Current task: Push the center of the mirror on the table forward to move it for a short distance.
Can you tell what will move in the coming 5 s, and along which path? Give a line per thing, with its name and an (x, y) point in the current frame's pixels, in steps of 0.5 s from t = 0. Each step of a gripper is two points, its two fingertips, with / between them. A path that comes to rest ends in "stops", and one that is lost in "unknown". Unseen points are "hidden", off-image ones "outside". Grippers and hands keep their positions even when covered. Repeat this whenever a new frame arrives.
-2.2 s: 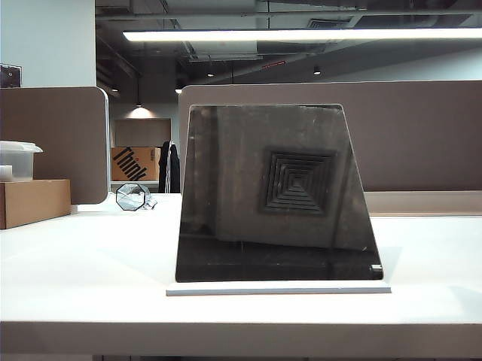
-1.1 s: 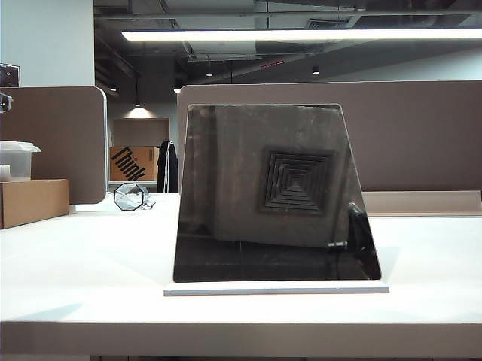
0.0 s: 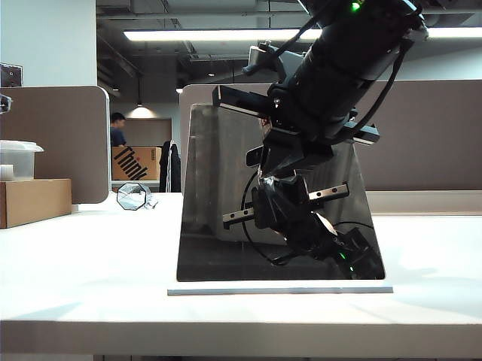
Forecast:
rectangular mirror on a white stand: (276, 202) (269, 196) (262, 191) (262, 188) (267, 185) (273, 183) (283, 180) stops
robot's left gripper: (6, 105)/(6, 105) (3, 106)/(3, 106) (3, 106)/(3, 106) (3, 107)/(3, 107) outside outside outside outside outside outside outside
robot's right gripper: (264, 171)/(264, 171) (275, 177)/(275, 177) (258, 186)/(258, 186) (260, 195)/(260, 195) (271, 193)/(271, 193) (275, 186)/(275, 186) (288, 186)/(288, 186) (291, 185)/(291, 185) (264, 182)/(264, 182) (249, 120)/(249, 120) outside

